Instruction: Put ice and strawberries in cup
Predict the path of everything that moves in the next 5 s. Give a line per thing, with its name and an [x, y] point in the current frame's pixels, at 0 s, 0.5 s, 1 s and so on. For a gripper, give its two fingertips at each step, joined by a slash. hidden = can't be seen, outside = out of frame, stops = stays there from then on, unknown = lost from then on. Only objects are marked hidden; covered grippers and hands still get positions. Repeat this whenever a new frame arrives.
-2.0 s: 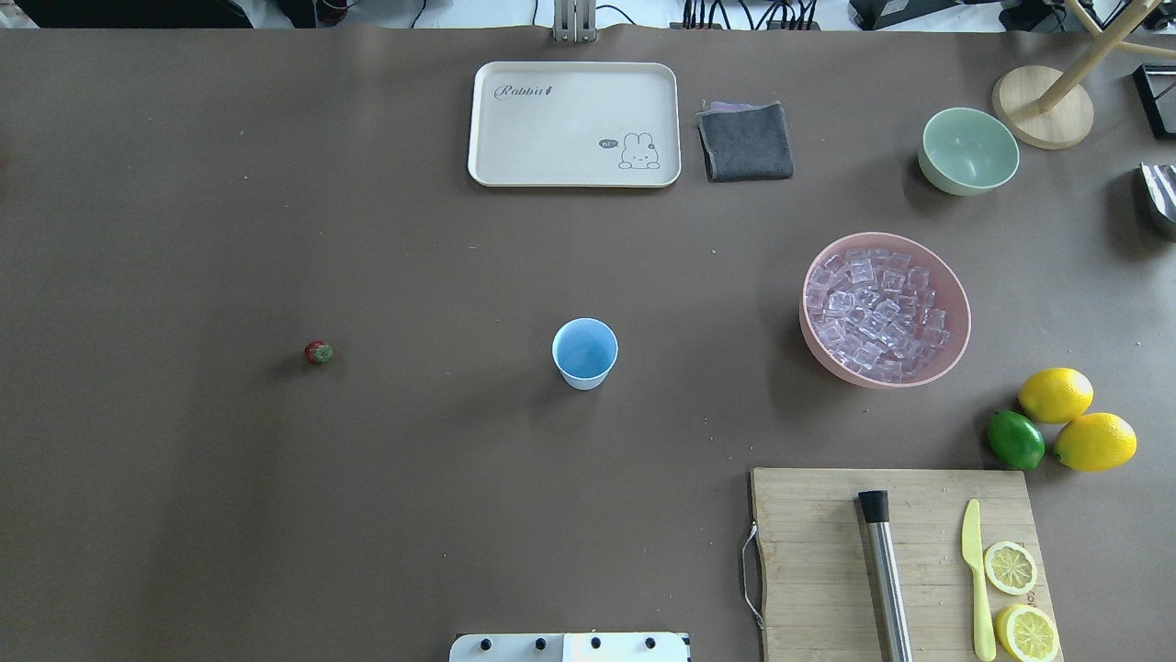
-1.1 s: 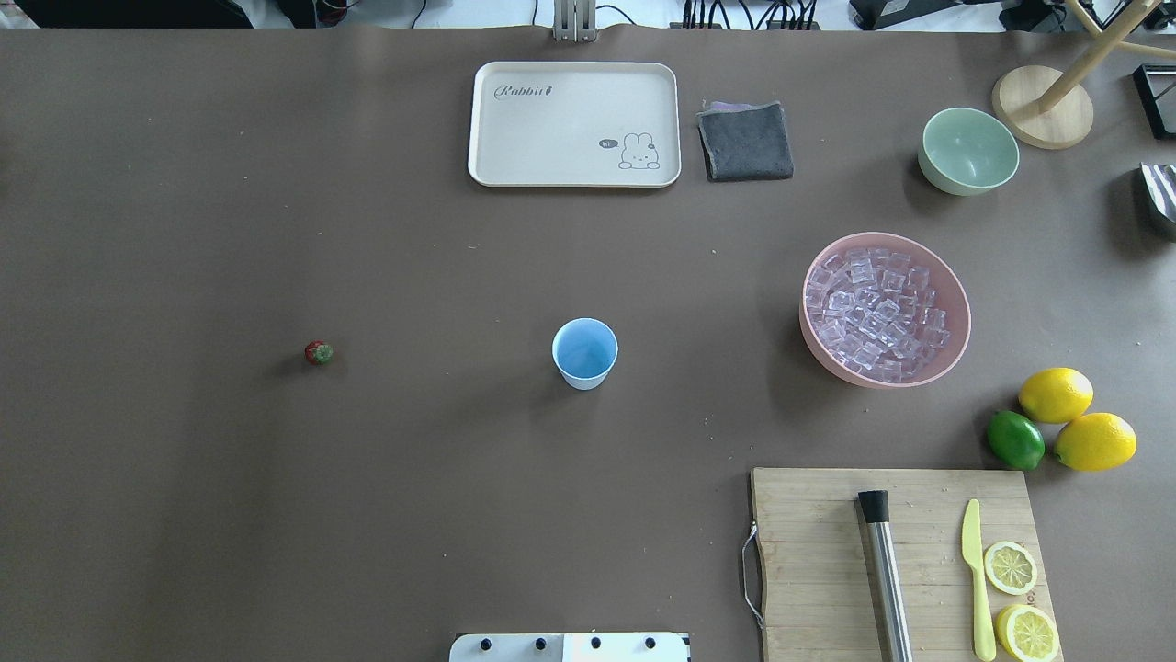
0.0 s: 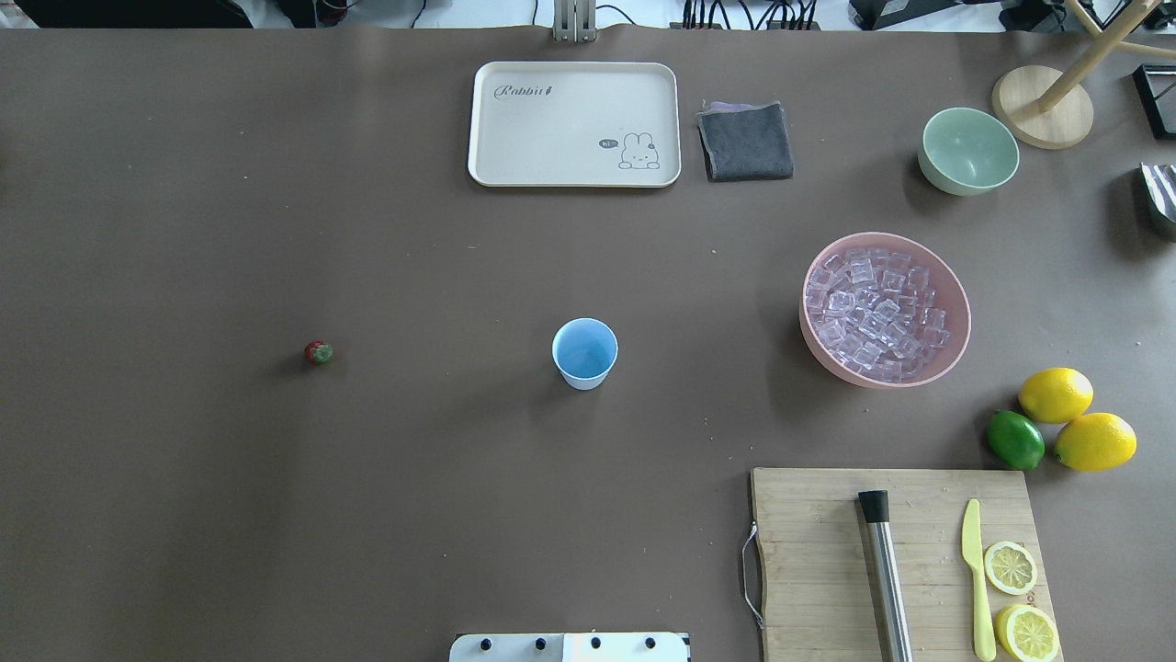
robot's right gripper: outside outside outside outside [1086, 265]/[1165, 281] [976, 267]/[1046, 292] [915, 302]/[981, 321] [898, 318]/[937, 328] [892, 324]/[931, 334] [883, 329]/[923, 338] [877, 329]/[916, 336]

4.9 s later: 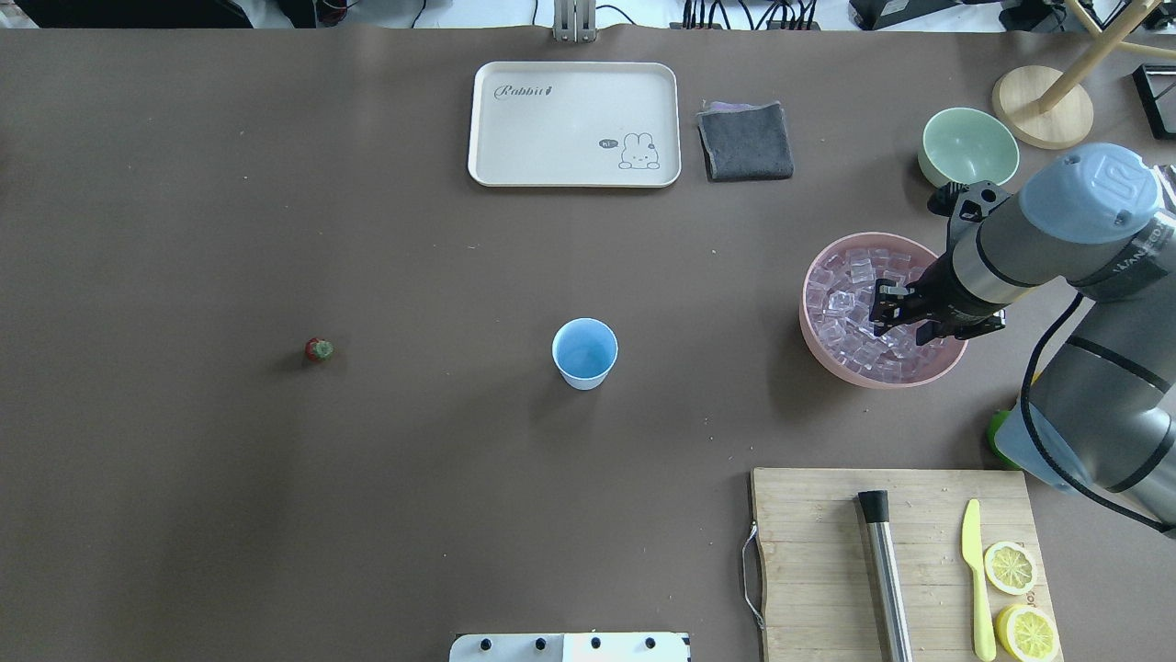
clear ice cube: [899, 338] [899, 338] [897, 338] [886, 320] [796, 292] [647, 322] [577, 342] [584, 344] [584, 350] stops
robot's right gripper: [877, 329]/[917, 337] [878, 329]/[914, 336] [884, 330]/[907, 335] [874, 310]/[896, 315] [788, 282]/[811, 288] [631, 312]/[654, 320] [568, 334]/[590, 342] [575, 336]/[596, 344] [569, 324]/[617, 342] [640, 293]/[691, 308] [738, 278]/[790, 286]

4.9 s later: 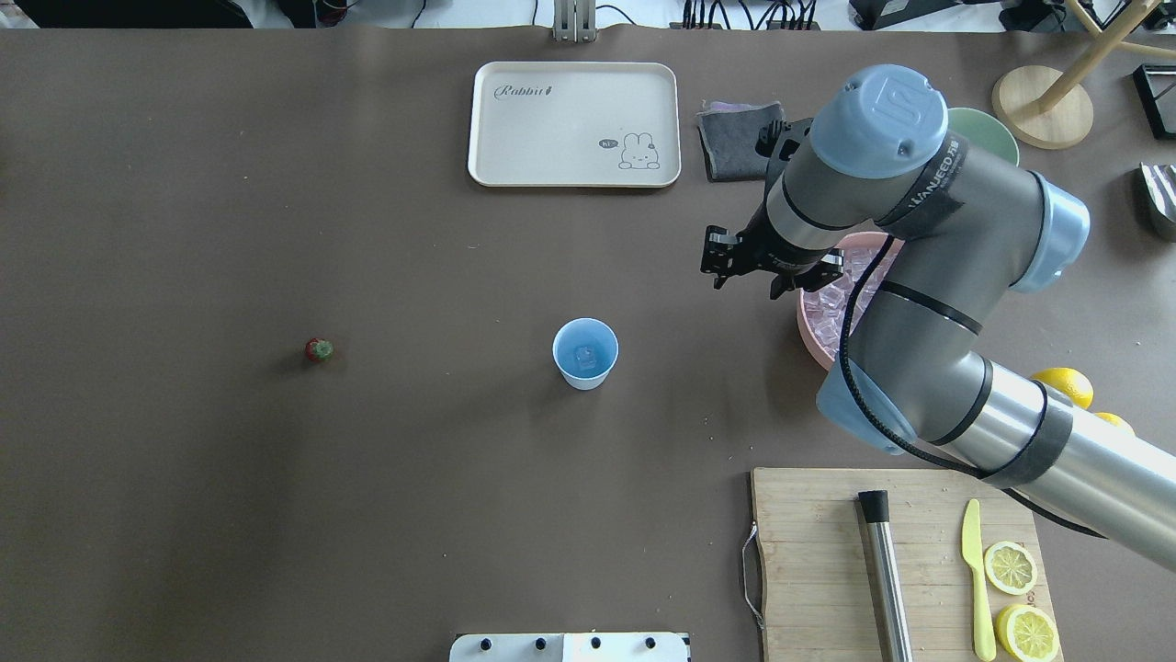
clear ice cube: hidden [864, 359] [864, 359] [864, 359] [864, 359] [864, 359] [862, 360] [858, 361] [859, 355] [858, 345] [791, 330]
robot's right gripper: [719, 281]/[771, 290] [789, 284]/[841, 288] [817, 315]/[862, 309] [834, 337]/[868, 321] [847, 348]/[879, 324] [860, 358]/[892, 333] [858, 367]/[888, 344] [853, 365]/[881, 344] [859, 360]/[872, 350] [859, 348]/[872, 338] [796, 325]/[811, 318]

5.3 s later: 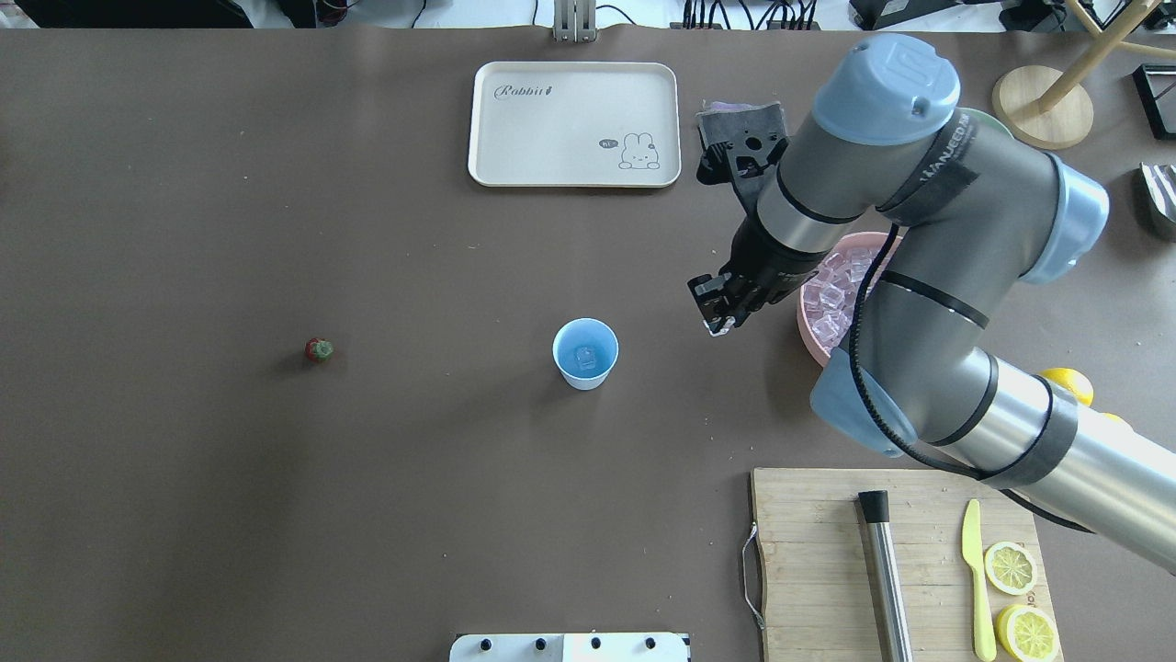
clear ice cube: [718, 326] [624, 344] [594, 355] [584, 361] stops
robot's right gripper: [710, 326]/[728, 321] [609, 345]/[628, 342] [577, 359]/[596, 357] [568, 358]/[601, 355] [621, 323]/[670, 321] [748, 292]/[795, 291] [814, 321]/[883, 316] [845, 339]/[909, 332] [862, 358]/[916, 350] [858, 368]/[907, 360] [859, 371]/[901, 363]

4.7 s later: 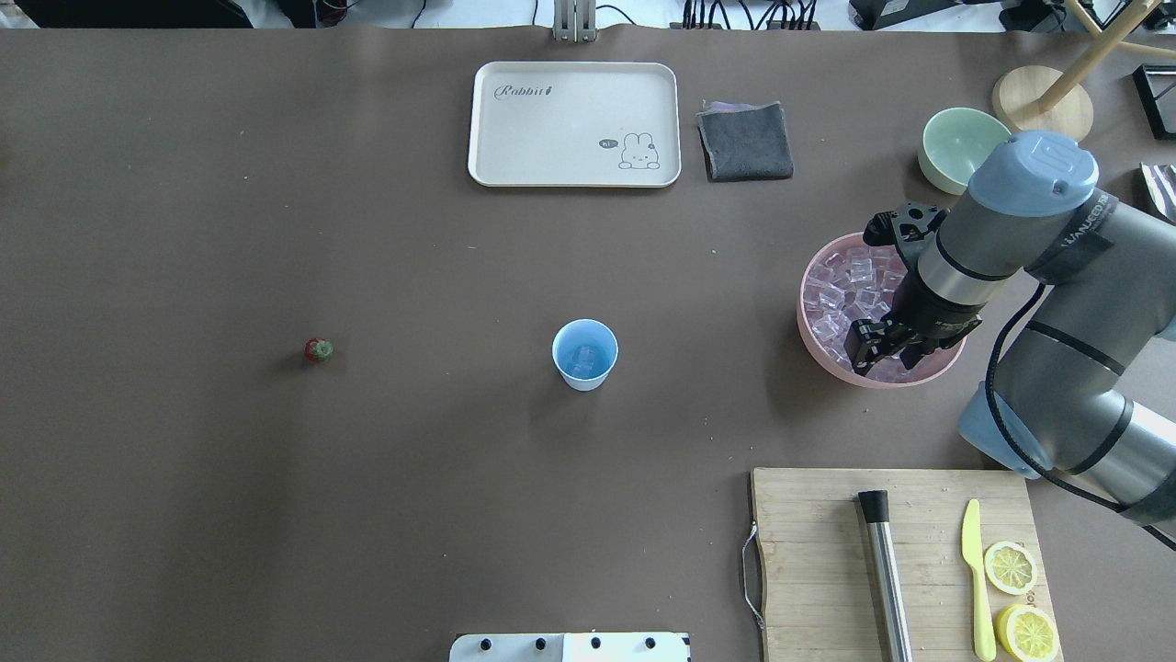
clear ice cube: [888, 368] [887, 368] [884, 370] [884, 354] [793, 313] [652, 327] [586, 340] [580, 349] stops
robot's left gripper: outside outside outside outside outside outside outside outside outside [30, 260]/[95, 237] [246, 313]/[307, 297]
robot's right gripper: [858, 371]/[903, 362] [860, 371]/[900, 364] [867, 370]/[890, 365] [868, 350]/[890, 346] [780, 305]/[804, 304] [622, 312]/[646, 314] [571, 334]/[594, 337] [565, 341]/[597, 346] [626, 305]/[701, 314] [804, 236]/[881, 235] [888, 239]/[963, 228]

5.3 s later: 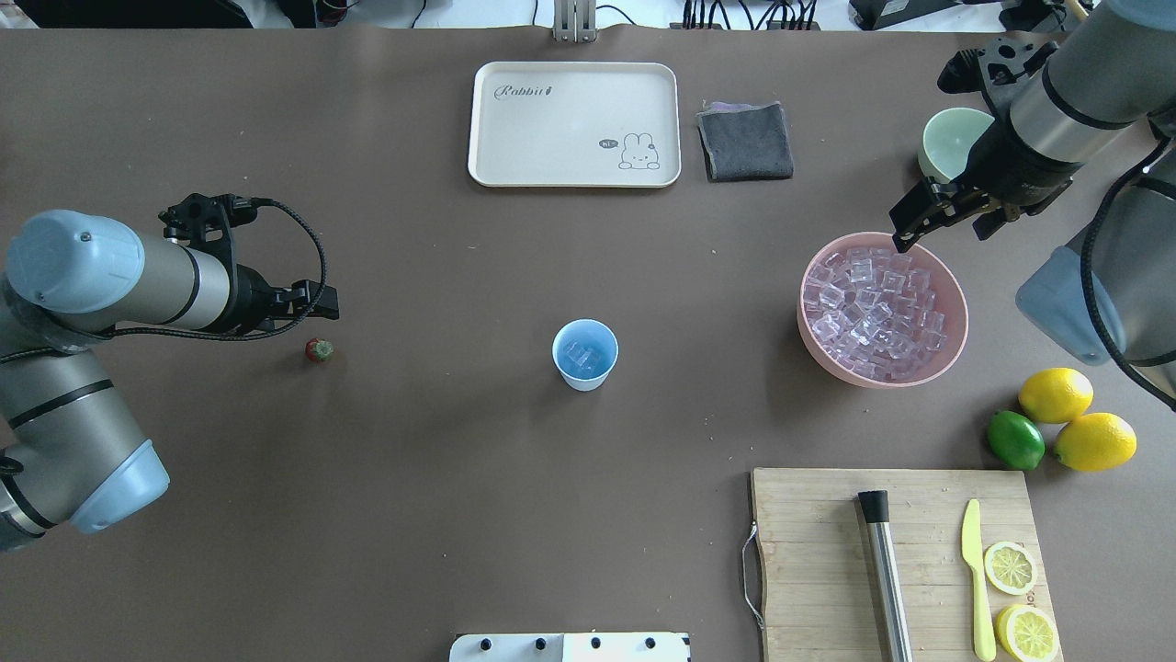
small red strawberry: [318, 351] [318, 351] [349, 344] [384, 337] [418, 330] [525, 343] [568, 350] [584, 367] [594, 361] stops
robot's left gripper: [276, 324]/[335, 313] [291, 341]/[345, 335] [300, 346]/[337, 343] [310, 342]/[331, 340] [391, 323]/[414, 317] [513, 341]/[537, 332] [557, 346]/[580, 338] [561, 350]/[589, 340] [506, 332]/[581, 312] [251, 220]/[330, 223] outside
robot's right gripper: [899, 245]/[974, 233] [909, 252]/[983, 239] [910, 253]/[985, 240] [911, 253]/[985, 240] [928, 248]/[1002, 235] [977, 246]/[1050, 229] [989, 250]/[1063, 234] [991, 251]/[1064, 236] [1007, 253]/[1080, 237] [1114, 241]/outside outside

